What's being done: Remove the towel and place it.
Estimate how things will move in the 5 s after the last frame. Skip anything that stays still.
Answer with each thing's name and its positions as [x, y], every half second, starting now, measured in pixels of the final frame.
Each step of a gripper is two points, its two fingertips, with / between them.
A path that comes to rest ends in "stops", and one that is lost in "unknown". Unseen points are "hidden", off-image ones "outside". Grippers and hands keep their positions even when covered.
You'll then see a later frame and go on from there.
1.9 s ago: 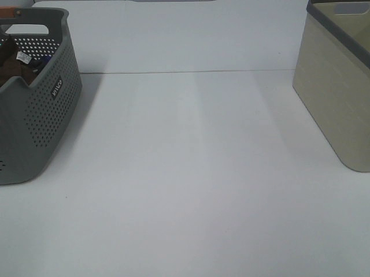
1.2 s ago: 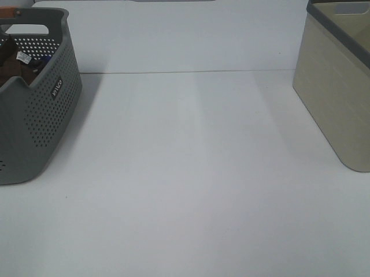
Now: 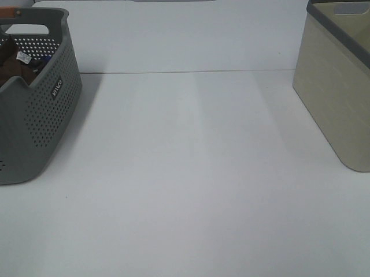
left gripper: outside outside outside outside outside outside [0, 16]/[7, 17] [1, 23]/[14, 24] [3, 39]/[20, 40] [4, 51]/[16, 52] [8, 56]/[13, 56]

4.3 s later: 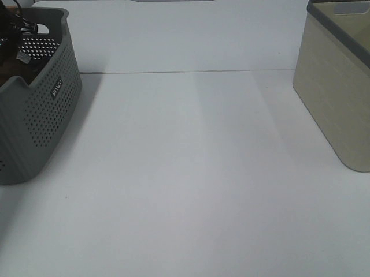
brown towel: [13, 65] [13, 65] [12, 63] [12, 60] [19, 46] [29, 35] [74, 35] [115, 46] [129, 51] [132, 52] [135, 52]
left gripper: [2, 48]/[17, 50] [8, 56]/[14, 56] [6, 48]/[11, 48] [3, 37]/[7, 37] outside outside outside outside outside outside outside
right gripper: outside outside outside outside outside outside outside [354, 121]/[356, 117] [323, 108]/[325, 104] [276, 89]/[278, 85] [250, 77]/[252, 73]

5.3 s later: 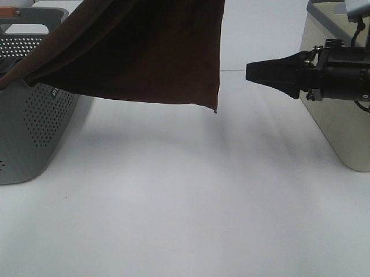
brown towel: [136, 52] [140, 52] [139, 51] [141, 51] [143, 51] [154, 50] [166, 40] [191, 49] [226, 76] [206, 77] [199, 54]
right gripper: [246, 73]/[248, 70] [204, 97]/[221, 88] [201, 99]/[222, 89] [199, 99]/[222, 89] [202, 97]/[214, 92] [221, 82]/[224, 78] outside outside outside outside outside

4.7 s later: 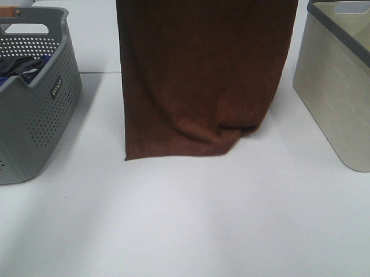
brown towel: [202, 72] [197, 39] [204, 49] [201, 58] [198, 74] [205, 113] [210, 150] [215, 186] [210, 188] [205, 190] [205, 190]
left gripper: outside outside outside outside outside [85, 84]/[91, 84] [89, 169]/[95, 169] [92, 248]/[99, 248] outside outside [69, 184]/[121, 201]
right gripper: outside outside outside outside outside [291, 91]/[296, 93] outside outside outside [341, 276]/[369, 276] [327, 212]/[369, 217]

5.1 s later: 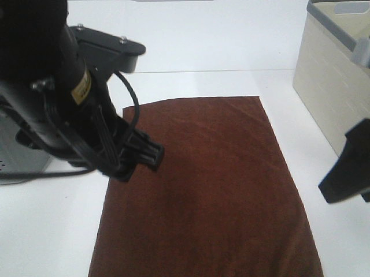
left gripper: [72, 163]/[124, 180] [59, 105]/[110, 110] [61, 97]/[108, 100] [77, 94]/[120, 98] [93, 91]/[133, 95] [99, 90]/[138, 94] [99, 90]/[138, 94] [99, 90]/[138, 94] [100, 92]/[138, 96] [104, 99]/[141, 102] [117, 106]/[151, 105]
right gripper: [323, 195]/[369, 199] [282, 110]/[317, 115] [250, 79]/[281, 84] [243, 85]/[270, 87] [237, 90]/[258, 89] [238, 96]/[256, 93] [243, 102]/[260, 99] [247, 105]/[258, 103] [251, 105]/[255, 105] [258, 105]/[262, 104] [259, 102]/[263, 101]

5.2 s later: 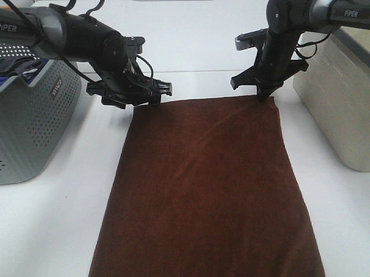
brown towel: [209, 190] [209, 190] [209, 190] [204, 187] [197, 178] [183, 170] [183, 175] [183, 179] stops
left gripper: [123, 109]/[155, 107] [128, 115]/[152, 114] [132, 111]/[138, 111] [132, 100]/[136, 100] [135, 72]/[139, 72] [133, 54]/[137, 54] [140, 70]/[144, 69] [140, 72]/[148, 54] outside outside outside
right gripper: [260, 101]/[264, 100] [260, 101]/[264, 100] [260, 101]/[264, 100] [258, 98]/[262, 98] [257, 74]/[261, 73] [249, 57]/[253, 56] [242, 61]/[246, 61] [234, 68]/[231, 55] outside outside outside

